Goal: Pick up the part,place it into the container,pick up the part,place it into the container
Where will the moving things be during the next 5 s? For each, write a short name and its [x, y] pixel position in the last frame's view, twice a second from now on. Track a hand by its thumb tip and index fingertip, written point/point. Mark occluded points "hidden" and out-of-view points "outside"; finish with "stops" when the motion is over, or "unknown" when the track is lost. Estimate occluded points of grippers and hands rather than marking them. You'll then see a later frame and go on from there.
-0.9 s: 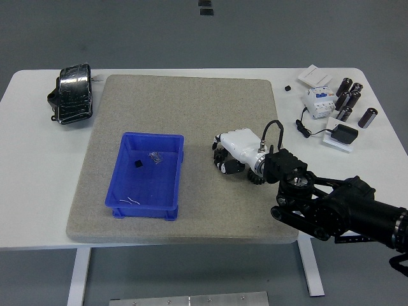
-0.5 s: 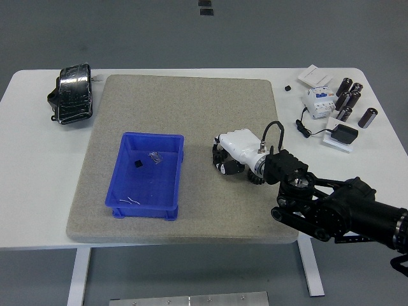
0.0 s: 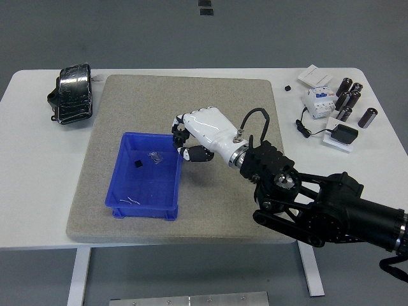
small black gear: [181, 136] [155, 170] [139, 183] [136, 182] [136, 182] [136, 182] [136, 182] [136, 182] [136, 182] [136, 182] hidden
large black gear: hidden [258, 173] [258, 173] [258, 173] [258, 173] [258, 173] [259, 173] [257, 173] [231, 165] [171, 169] [143, 182]
white and black robot hand: [178, 148]/[174, 130] [158, 176]/[148, 153] [146, 178]/[138, 142] [202, 154]/[203, 114] [252, 166]/[253, 130] [254, 185]/[254, 150] [251, 186]/[253, 159] [250, 183]/[251, 162] [225, 177]/[225, 154] [168, 184]/[163, 157] [142, 190]/[134, 161]

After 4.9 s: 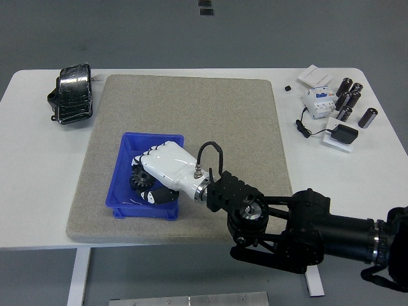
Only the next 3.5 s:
large black gear: [142, 180] [153, 193] [162, 202] stops
white and black robot hand: [142, 194]/[133, 166] [143, 164]/[139, 132] [168, 137]/[168, 107] [257, 125]/[252, 107] [311, 102]/[293, 97] [324, 86]/[302, 90] [330, 81]/[306, 85] [335, 77]/[310, 81]

